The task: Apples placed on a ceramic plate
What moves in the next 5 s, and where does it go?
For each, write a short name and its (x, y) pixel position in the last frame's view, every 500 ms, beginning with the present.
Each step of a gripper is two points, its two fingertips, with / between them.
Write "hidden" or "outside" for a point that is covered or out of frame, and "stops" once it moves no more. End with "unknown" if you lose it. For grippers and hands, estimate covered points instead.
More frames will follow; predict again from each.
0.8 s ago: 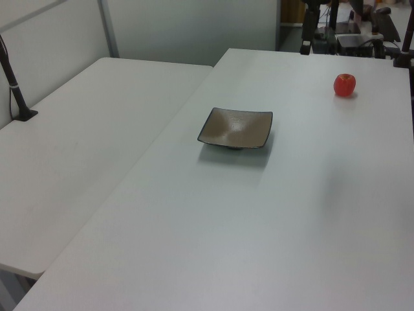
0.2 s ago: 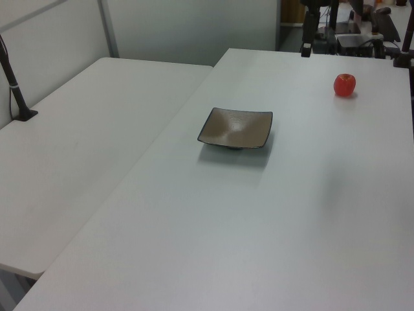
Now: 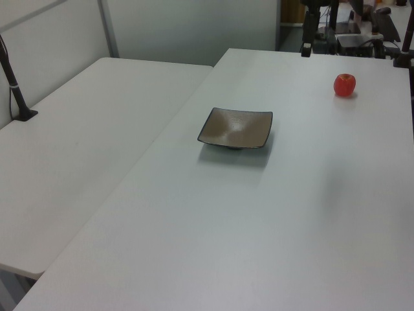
gripper: (308, 46)/(305, 56) (317, 41)/(325, 53) (321, 38)/(334, 48) (334, 20)/(346, 29) (345, 12)/(354, 23) (343, 44)/(350, 54) (341, 69)/(347, 80) (340, 77)/(345, 89) (343, 79)/(349, 91) (346, 81)/(351, 92) (346, 82)/(351, 92)

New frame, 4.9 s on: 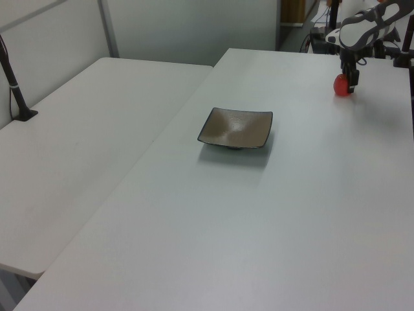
red apple: (345, 85) (342, 64) (330, 42) (300, 45) (262, 79) (239, 114) (234, 126) stops
gripper: (346, 82)/(351, 92) (344, 71)/(348, 81) (338, 36)/(343, 43) (309, 42)/(313, 50) (261, 80)/(260, 90) (241, 116)/(241, 128) (240, 124)/(240, 136) (235, 115)/(235, 131) (237, 93)/(236, 108) (293, 25)/(291, 37) (335, 25)/(329, 33)

